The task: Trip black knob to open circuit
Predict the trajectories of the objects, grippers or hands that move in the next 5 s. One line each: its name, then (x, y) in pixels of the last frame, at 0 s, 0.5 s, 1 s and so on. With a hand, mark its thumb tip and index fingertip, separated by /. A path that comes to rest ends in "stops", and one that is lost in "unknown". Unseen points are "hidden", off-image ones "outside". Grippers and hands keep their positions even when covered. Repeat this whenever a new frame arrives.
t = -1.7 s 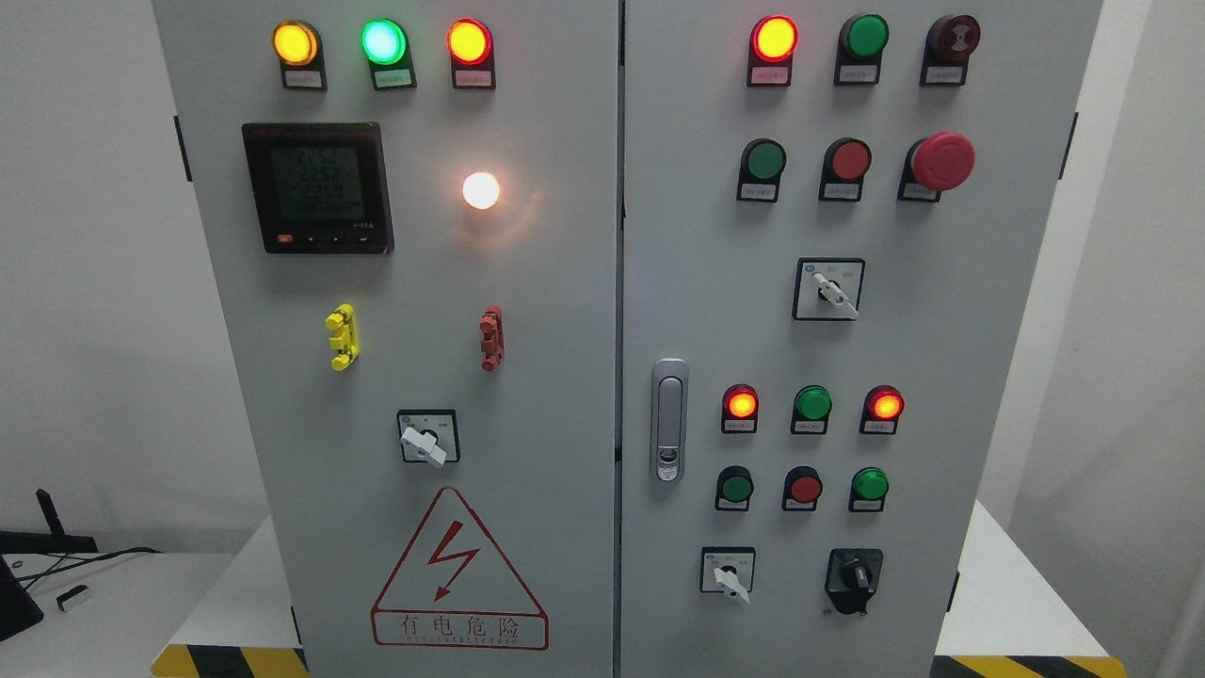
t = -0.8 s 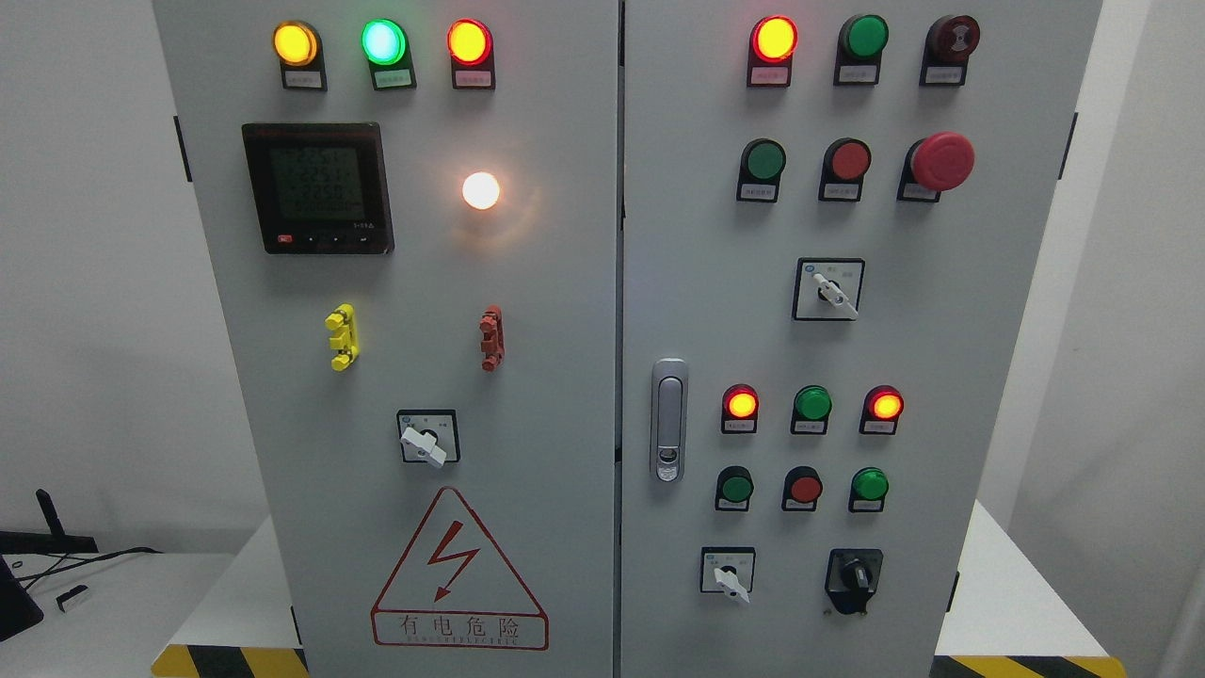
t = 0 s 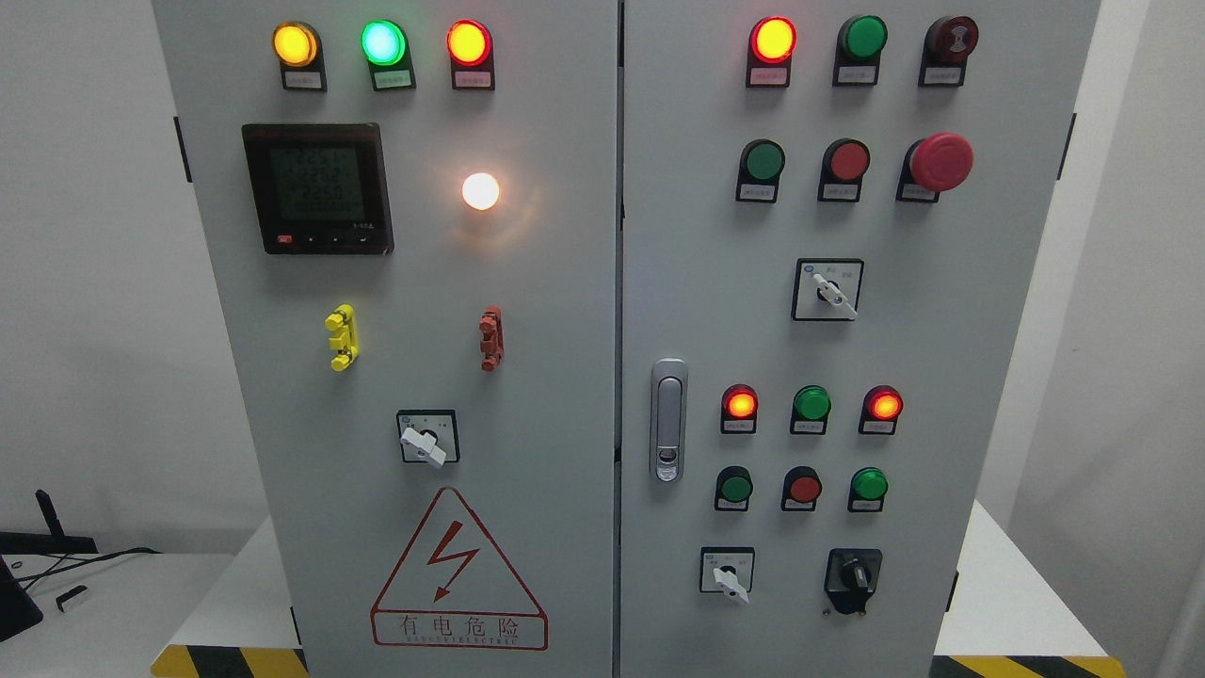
right robot hand: outside outside outside outside outside outside outside outside (940, 654)/(951, 648) (918, 635)/(930, 630) (892, 613)/(903, 607)

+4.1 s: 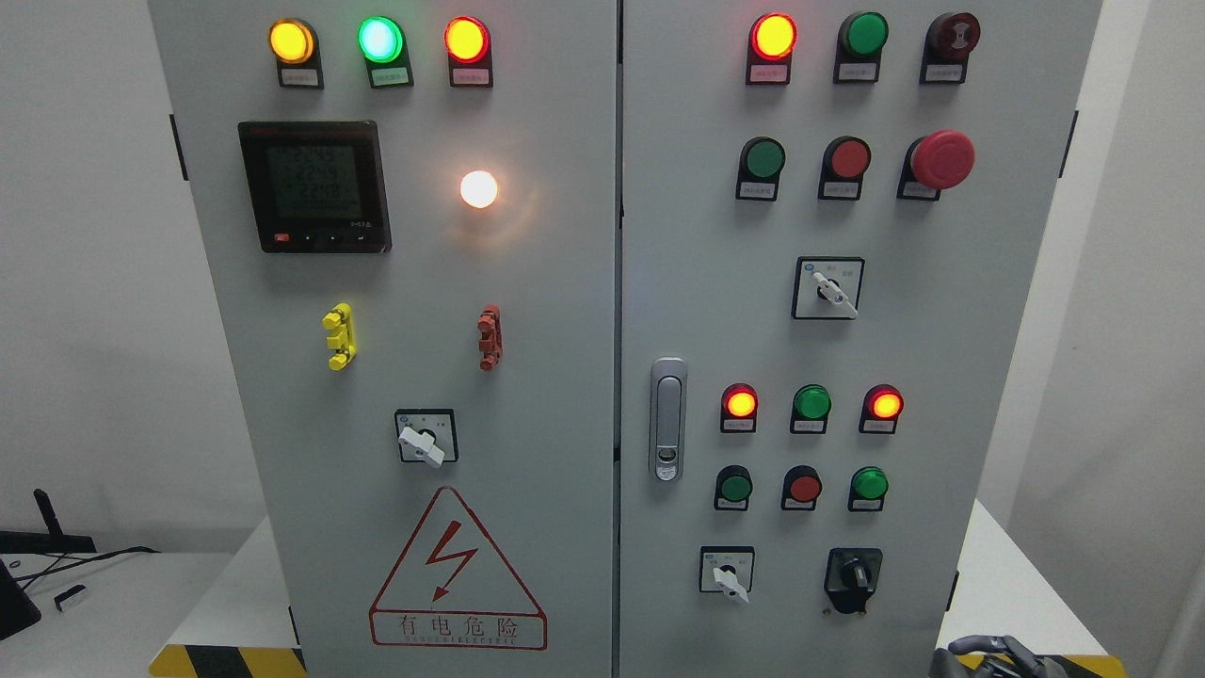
right robot hand: (940, 654)/(951, 648) (913, 631)/(924, 625) (887, 608)/(898, 603) (868, 601)/(877, 597) (860, 601)/(872, 597) (855, 603)/(868, 599) (851, 603)/(866, 599) (840, 603)/(859, 598) (830, 603)/(853, 597) stops

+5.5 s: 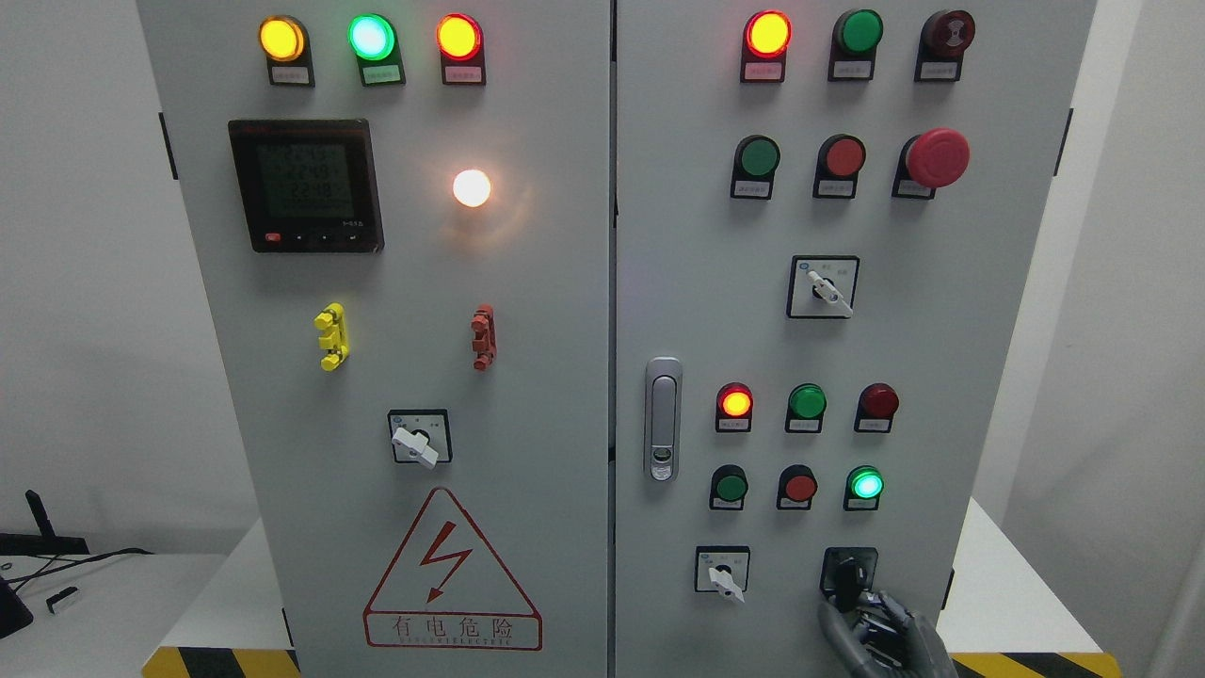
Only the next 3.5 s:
right robot hand: (825, 606)/(862, 597) (834, 608)/(860, 599) (852, 624)/(871, 616) (870, 640)/(881, 633) outside outside outside outside

